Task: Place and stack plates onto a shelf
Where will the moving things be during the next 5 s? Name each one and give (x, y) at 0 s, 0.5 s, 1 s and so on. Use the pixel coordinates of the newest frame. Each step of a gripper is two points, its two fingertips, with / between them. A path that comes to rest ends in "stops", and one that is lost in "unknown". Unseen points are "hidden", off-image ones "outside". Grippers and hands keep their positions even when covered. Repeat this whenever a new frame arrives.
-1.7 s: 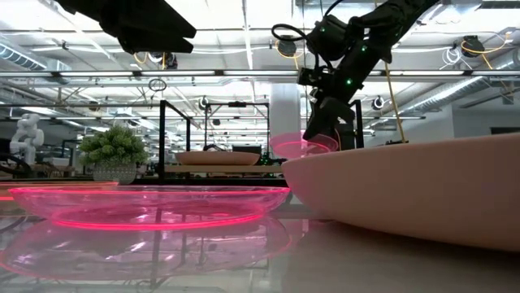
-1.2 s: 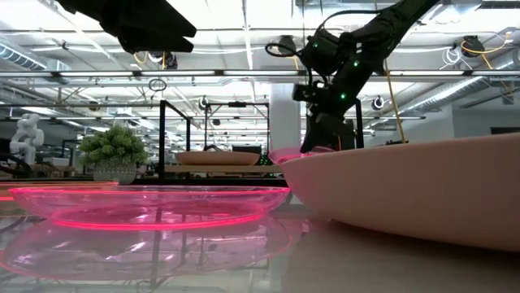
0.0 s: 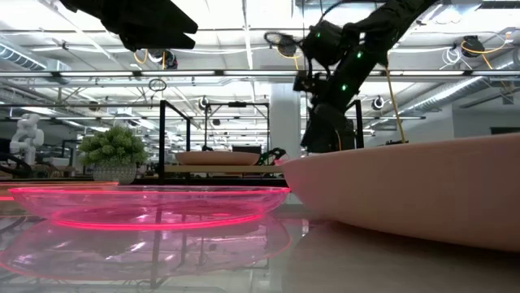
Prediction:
opaque pale pink plate: (439, 189) (439, 189) (439, 189) (439, 189) (439, 189) (439, 189) (441, 189) (443, 189) (440, 155) (395, 119) (339, 85)
robot's left gripper: (195, 44)/(197, 29) (194, 47)/(191, 32) (179, 46)/(167, 25) (164, 33)/(142, 5) (161, 30)/(137, 1) (160, 32)/(136, 3) (161, 33)/(138, 4) (161, 35)/(139, 7) (161, 35)/(139, 8) (161, 34)/(139, 7) (167, 22)/outside
robot's right gripper: (304, 148)/(304, 146) (315, 106)/(315, 105) (348, 74)/(345, 77) (407, 38)/(399, 46) outside/(518, 38) outside outside outside outside outside (411, 67)/(411, 67)

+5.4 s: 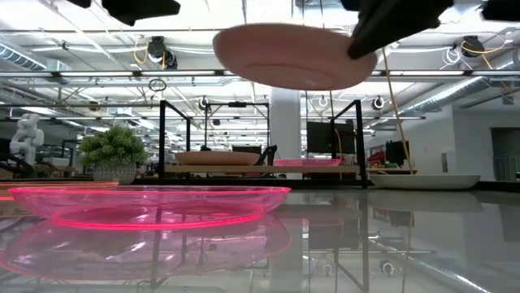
opaque pale pink plate: (295, 57) (292, 73) (292, 77) (295, 79) (290, 77) (284, 76) (281, 80) (277, 84) (260, 95) (234, 112) (215, 128)
robot's left gripper: (179, 7)/outside (208, 28)/(190, 28) (250, 63)/(229, 81) (248, 79)/(238, 88) (249, 76)/(242, 81) (245, 78)/(243, 79) (244, 82)/(242, 83) (254, 96)/(254, 97) (249, 93)/(248, 94) (228, 112)/(228, 112) (219, 124)/(219, 124)
robot's right gripper: (350, 66)/(350, 66) (342, 80)/(342, 80) (348, 80)/(348, 80) (351, 80)/(351, 80) (352, 80)/(352, 80) (336, 61)/(327, 61) (321, 7)/(301, 15) outside outside outside outside

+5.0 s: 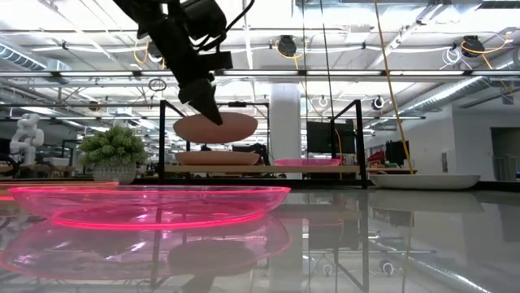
opaque pale pink plate: (215, 128) (215, 136) (214, 141) (215, 146) (216, 150) stops
robot's left gripper: (219, 124)/(219, 124) (219, 131)/(219, 132) (218, 137)/(218, 138) (223, 132)/(224, 135) (226, 118)/(225, 120) (180, 104)/(166, 102) (121, 72)/(79, 72) (133, 113)/(93, 131) (118, 154)/(81, 171) (113, 177)/(78, 192) (101, 184)/(82, 192)
robot's right gripper: outside outside outside outside outside outside outside/(343, 2) outside stops

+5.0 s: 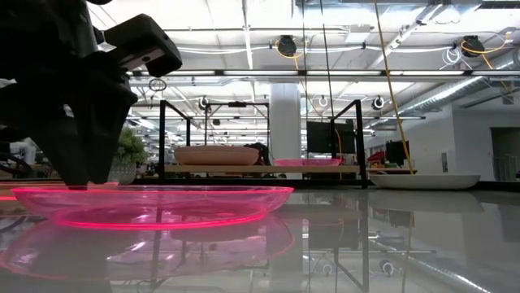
translucent pink plate: (153, 205) (179, 206) (200, 207) (215, 208) (230, 205) (245, 169) (263, 86) (279, 42) (275, 41) (271, 43) (283, 51)
robot's left gripper: (101, 184)/(82, 192) (94, 181)/(91, 182) (95, 174)/(84, 179) (138, 191)/(98, 212) (138, 193)/(121, 202) (142, 165)/(141, 166) (181, 83)/(181, 83) (176, 72)/(176, 72) (175, 72)/(175, 72) (174, 69)/(174, 69) (226, 45)/(203, 63)
robot's right gripper: outside outside outside outside outside outside outside/(354, 11) (406, 33)/(367, 41) (382, 55)/(366, 54) (371, 74)/(370, 74) (375, 73)/(375, 73)

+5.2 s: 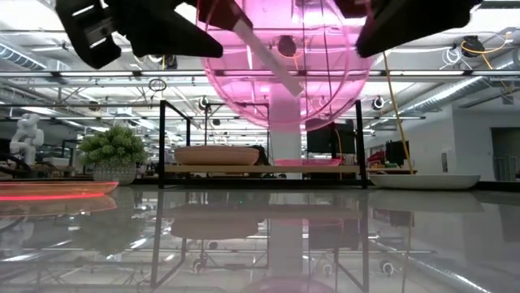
translucent pink plate: (288, 55) (290, 51) (294, 61) (297, 74) (300, 88) (302, 104) (303, 120) (305, 133) (305, 133) (305, 133) (306, 141)
robot's left gripper: (250, 31)/(222, 54) outside/(203, 19) (261, 5)/(228, 23) (247, 21)/(248, 42) (219, 66)/(232, 66) (228, 60)/(240, 47) (218, 77)/(227, 71) (215, 90)/(224, 78) (213, 90)/(221, 74) (219, 83)/(228, 68) (219, 82)/(227, 68)
robot's right gripper: (362, 65)/(362, 65) (362, 56)/(362, 56) (349, 48)/(349, 48) (357, 73)/(357, 73) (335, 87)/(335, 87) (328, 95)/(328, 95) (323, 115)/(323, 115) (328, 134)/(328, 134) (328, 135)/(328, 135) (326, 132)/(326, 132) (329, 137)/(329, 137)

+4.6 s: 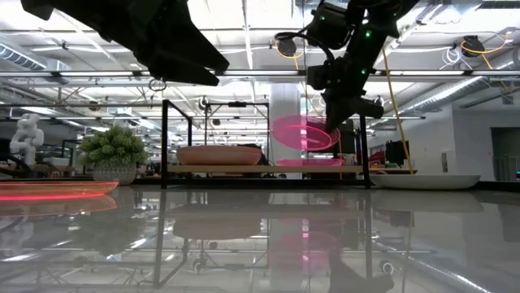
translucent pink plate: (305, 133) (306, 143) (308, 148) (309, 151) (310, 160) stops
robot's left gripper: (219, 82)/(228, 68) (219, 82)/(227, 68) (219, 83)/(227, 67) (220, 84)/(226, 66) (220, 84)/(225, 65) (218, 88)/(220, 67) (160, 131)/(116, 108) (80, 136)/outside (14, 152)/outside outside (4, 170)/outside
robot's right gripper: (328, 134)/(328, 134) (330, 137)/(329, 136) (333, 140)/(330, 136) (335, 142)/(331, 137) (329, 138)/(326, 133) (325, 98)/(323, 97) (364, 64)/(358, 69) (390, 65)/(380, 71) (388, 50)/(378, 58) (374, 43)/(365, 50) (371, 43)/(362, 49)

